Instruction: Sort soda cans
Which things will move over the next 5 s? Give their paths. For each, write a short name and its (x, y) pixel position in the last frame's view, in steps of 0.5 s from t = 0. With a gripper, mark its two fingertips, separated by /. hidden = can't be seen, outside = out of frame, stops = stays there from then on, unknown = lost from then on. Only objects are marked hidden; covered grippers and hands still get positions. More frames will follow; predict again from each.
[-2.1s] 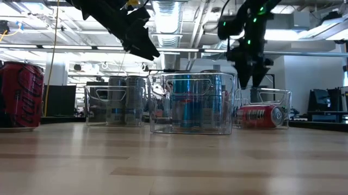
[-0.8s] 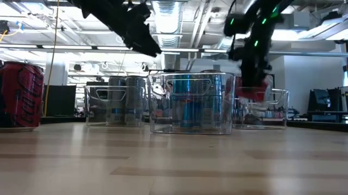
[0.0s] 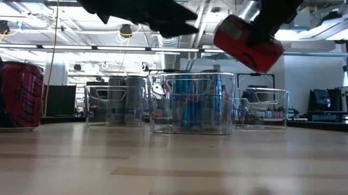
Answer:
red soda can: (248, 43) (237, 39) (232, 33) (234, 26) (235, 19) hidden hidden hidden hidden hidden hidden
robot's left gripper: (197, 32)/(196, 20) (210, 20)/(203, 4) (216, 33)/(214, 16) (218, 28)/(215, 11) (221, 14)/outside outside outside outside outside outside outside
robot's right gripper: (247, 45)/(244, 54) (231, 44)/(227, 55) (227, 35)/(223, 49) (229, 28)/(224, 48) outside/(269, 18) outside/(286, 26) outside outside outside outside outside

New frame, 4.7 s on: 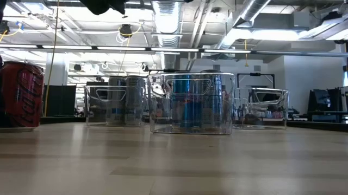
red soda can: hidden hidden hidden hidden hidden (255, 2) (251, 51) (247, 82) (244, 93) (241, 103) (240, 108)
robot's left gripper: outside outside outside outside outside (197, 20)/(199, 6) (183, 32)/(186, 24) (173, 48)/(174, 45) (172, 49)/(174, 46) (172, 49)/(174, 46) (166, 48)/(170, 46)
robot's right gripper: outside outside outside outside outside outside (251, 38)/(259, 43) (238, 91)/(245, 93) (235, 97)/(243, 99) (236, 85)/(247, 87) (284, 38)/(293, 49)

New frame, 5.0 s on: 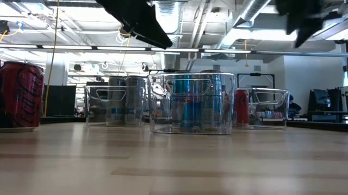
robot's left gripper: (166, 48)/(170, 46) (170, 37)/(174, 32) (171, 36)/(174, 31) (174, 31)/(177, 26) (174, 30)/(177, 26) (174, 31)/(177, 27) (174, 31)/(176, 27) (174, 31)/(176, 28) (173, 32)/(175, 29) (171, 31)/(174, 29) (146, 22)/(147, 17)
robot's right gripper: (284, 38)/(293, 49) outside outside outside outside outside outside outside outside outside (345, 26)/(336, 44)

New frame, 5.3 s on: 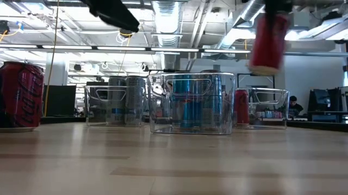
red soda can: (269, 44) (242, 69) (234, 97) (232, 107) stops
red and black Coca-Cola can: (18, 96) (18, 96) (18, 96) (18, 96) (18, 96) (18, 96) (18, 97) (31, 96) (54, 95) (76, 93) (128, 96)
robot's left gripper: (138, 30)/(139, 25) (132, 48)/(133, 45) (131, 48)/(131, 46) (130, 49)/(131, 47) (126, 50)/(127, 48) (88, 57)/(82, 50) (42, 70)/(25, 56) (30, 87)/(10, 77) (47, 91)/(33, 83) (84, 88)/(67, 78) (129, 89)/(122, 81)
robot's right gripper: (271, 25)/(276, 35) (240, 54)/(249, 58) (227, 90)/(235, 92) (225, 95)/(235, 97) (225, 80)/(238, 84) (230, 34)/(241, 42) (230, 24)/(239, 35) (222, 35)/(231, 42) (240, 26)/(247, 32) (280, 21)/(286, 28) (302, 36)/(307, 45)

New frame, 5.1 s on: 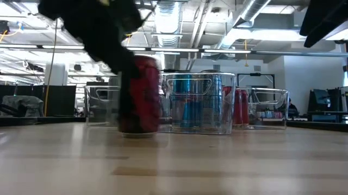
red and black Coca-Cola can: (139, 96) (206, 94) (209, 92) stops
clear plastic bin: (191, 103) (211, 104) stops
slim blue can: (183, 101) (190, 101) hidden hidden hidden hidden hidden hidden hidden hidden hidden
robot's left gripper: (142, 87)/(136, 80) (202, 86)/(203, 77) (210, 89)/(208, 76) (204, 94)/(201, 81) (201, 96)/(195, 86) (201, 96)/(195, 85) (201, 95)/(196, 84) (198, 99)/(190, 86) (184, 83)/(176, 65) (176, 60)/(169, 42) (155, 69)/(146, 62)
robot's right gripper: (302, 37)/(307, 47) (307, 27)/(299, 50) (245, 16)/(235, 41) (243, 24)/(232, 48) (244, 25)/(233, 49) (244, 24)/(235, 50) (243, 24)/(234, 50) (242, 24)/(235, 49) (242, 25)/(235, 50) (242, 25)/(235, 50) (238, 14)/(225, 40)

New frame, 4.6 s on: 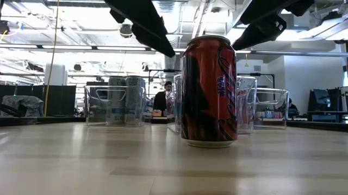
red and black Coca-Cola can: (209, 92) (209, 92) (209, 92) (208, 92) (213, 88) (233, 82) (253, 76) (263, 81) (258, 101) (254, 106) (253, 107)
robot's left gripper: (173, 56)/(165, 38) (152, 71)/(144, 65) (166, 73)/(164, 61) (167, 73)/(166, 59) (167, 73)/(165, 61) (163, 77)/(161, 67) (164, 78)/(164, 68) (163, 80)/(163, 73) (163, 81)/(163, 74) (158, 86)/(155, 82) (149, 79)/(149, 75)
robot's right gripper: (242, 24)/(235, 49) (237, 25)/(225, 47) (214, 35)/(206, 59) (202, 70)/(198, 84) (207, 60)/(202, 75) outside/(257, 6) (260, 36)/(270, 39) (255, 72)/(265, 74) (248, 91)/(257, 91) (241, 99)/(252, 100) (242, 80)/(253, 84)

